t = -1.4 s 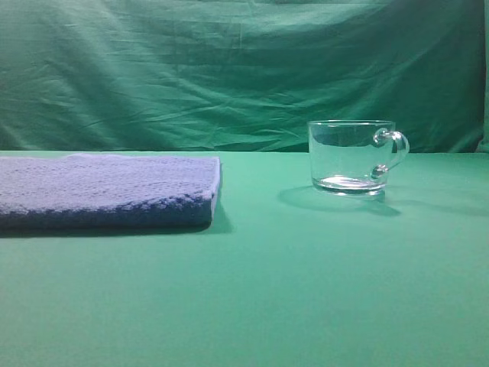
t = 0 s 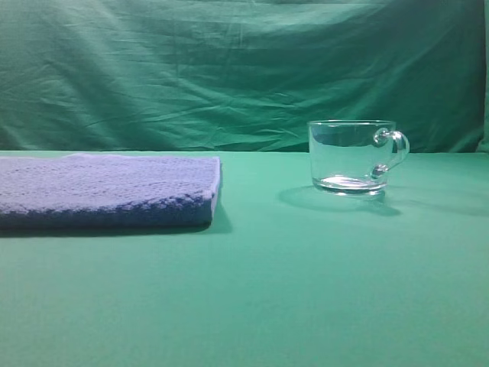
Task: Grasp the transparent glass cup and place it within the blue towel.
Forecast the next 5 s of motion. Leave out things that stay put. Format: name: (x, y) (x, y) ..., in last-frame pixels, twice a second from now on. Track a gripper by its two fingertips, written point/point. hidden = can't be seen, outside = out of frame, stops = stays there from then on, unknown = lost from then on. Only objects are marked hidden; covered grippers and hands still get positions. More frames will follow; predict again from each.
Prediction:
transparent glass cup: (354, 156) (354, 156) (354, 156) (354, 156) (354, 156) (341, 154) (274, 111) (126, 130) (56, 142) (52, 145) (52, 145)
black robot gripper: outside outside outside (458, 45)/(487, 47) (396, 114)/(442, 115) (368, 156)/(395, 155) (304, 111)/(320, 111) (156, 131)/(172, 130) (71, 123)/(119, 122) outside outside

